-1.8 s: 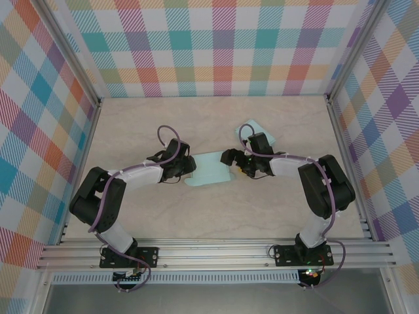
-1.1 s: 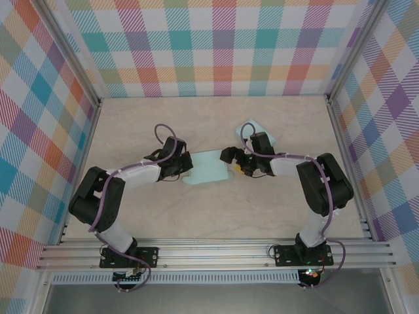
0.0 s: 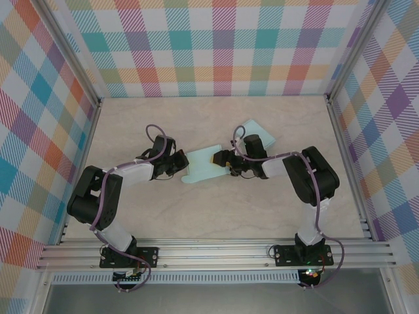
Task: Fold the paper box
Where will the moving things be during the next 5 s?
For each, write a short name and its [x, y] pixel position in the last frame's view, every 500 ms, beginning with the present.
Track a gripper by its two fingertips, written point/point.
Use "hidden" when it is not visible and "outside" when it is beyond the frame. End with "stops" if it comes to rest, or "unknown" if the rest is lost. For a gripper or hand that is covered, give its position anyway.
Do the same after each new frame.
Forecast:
light blue paper box: [206, 164] [206, 165] [206, 166] [213, 164] [215, 166] [216, 167] [217, 164] [216, 171] [216, 177] [216, 183] [218, 179]
robot's left gripper: [186, 162]/[186, 162] [184, 164]/[186, 163] [176, 161]/[185, 157] [183, 168]/[192, 174] [195, 171]/[207, 193] [202, 166]/[211, 188] [206, 166]/[210, 178] [204, 171]/[207, 179] [202, 183]/[203, 192] [203, 186]/[204, 195] [209, 178]/[210, 186]
robot's right gripper: [211, 161]/[218, 168] [212, 165]/[216, 169] [213, 165]/[217, 169] [220, 164]/[224, 170] [222, 167]/[226, 174] [223, 167]/[226, 174] [223, 166]/[227, 173] [224, 164]/[231, 176] [239, 159]/[251, 173] [246, 161]/[261, 172] [252, 165]/[271, 175]

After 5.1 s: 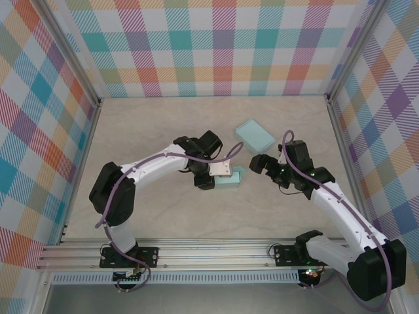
robot's left gripper: [209, 177]/[210, 185] [208, 170]/[209, 188] [198, 150]/[205, 170] [174, 156]/[196, 169] [179, 164]/[191, 170] [184, 166]/[196, 172] [191, 167]/[198, 170] [195, 168]/[197, 169] stops
robot's right gripper: [252, 165]/[271, 175] [252, 165]/[270, 174] [250, 166]/[266, 172] [237, 165]/[252, 163] [239, 165]/[251, 162] [239, 168]/[250, 165] [237, 167]/[245, 165] [237, 169]/[240, 168] stops

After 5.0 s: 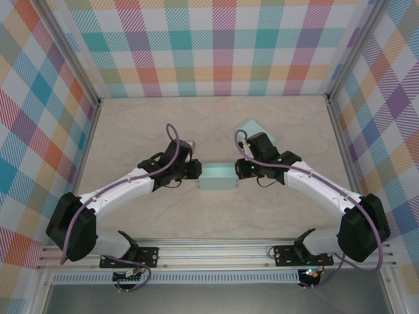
robot's left gripper: [197, 169]/[200, 169] [196, 169]/[199, 169] [197, 169]/[199, 169] [195, 170]/[198, 170] [187, 169]/[200, 169] [177, 165]/[199, 163] [169, 164]/[191, 160] [169, 155]/[192, 149] [177, 151]/[200, 146] [183, 154]/[206, 150] [185, 159]/[208, 155]

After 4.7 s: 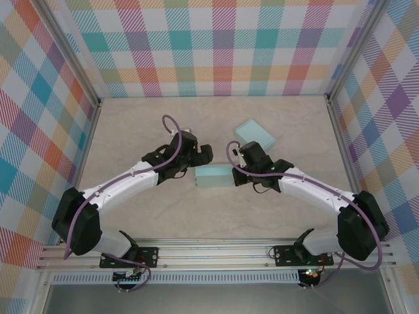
robot's left gripper: [184, 155]/[206, 151] [184, 165]/[206, 161] [182, 170]/[204, 166] [181, 173]/[202, 167] [182, 174]/[203, 168] [182, 176]/[203, 170] [185, 177]/[205, 169] [188, 177]/[207, 169] stops
robot's right gripper: [235, 173]/[235, 173] [235, 173]/[235, 173] [235, 174]/[235, 173] [234, 173]/[235, 173] [234, 173]/[235, 173] [234, 173]/[235, 173] [233, 174]/[240, 172] [231, 171]/[244, 169] [229, 167]/[246, 167] [228, 168]/[242, 169] [228, 164]/[244, 165]

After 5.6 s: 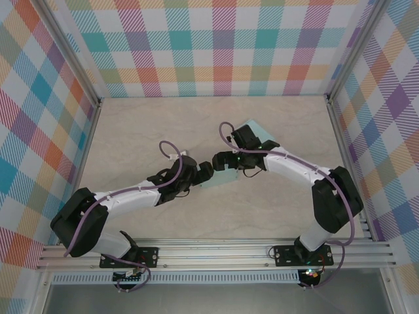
robot's left gripper: [189, 177]/[208, 169] [193, 175]/[206, 170] [195, 174]/[204, 170] [196, 174]/[203, 170] [196, 173]/[203, 171] [197, 173]/[203, 171] [196, 173]/[202, 171] [194, 173]/[199, 171] [194, 176]/[197, 175] [185, 185]/[186, 185] [179, 170]/[188, 170]
robot's right gripper: [216, 165]/[237, 163] [221, 164]/[234, 163] [226, 162]/[234, 163] [231, 162]/[236, 163] [234, 163]/[238, 164] [234, 165]/[237, 166] [235, 164]/[235, 164] [235, 164]/[235, 164] [234, 163]/[235, 163] [234, 162]/[236, 162] [231, 155]/[238, 158]

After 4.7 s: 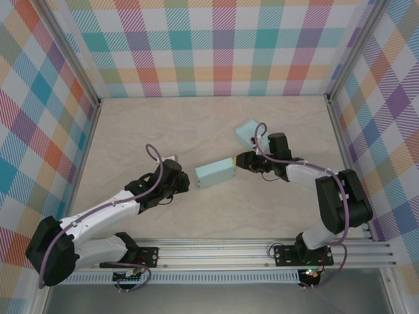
light blue paper box: [215, 173] [215, 173] [215, 173] [215, 172] [214, 167] [212, 152] [211, 149] [210, 146] stops
robot's left gripper: [183, 179]/[185, 178] [181, 157]/[199, 164] [203, 156]/[214, 173] [210, 155]/[218, 174] [210, 160]/[213, 170] [209, 143]/[210, 151] [207, 142]/[209, 155] [198, 136]/[206, 156] [140, 136]/[168, 142] [123, 166]/[149, 163] [114, 168]/[139, 161]
robot's right gripper: [234, 162]/[238, 163] [230, 149]/[239, 152] [250, 147]/[269, 151] [263, 157]/[285, 162] [265, 158]/[287, 162] [269, 158]/[292, 163] [271, 159]/[293, 165] [271, 159]/[293, 165] [273, 163]/[295, 169] [274, 167]/[296, 173] [271, 163]/[294, 165]

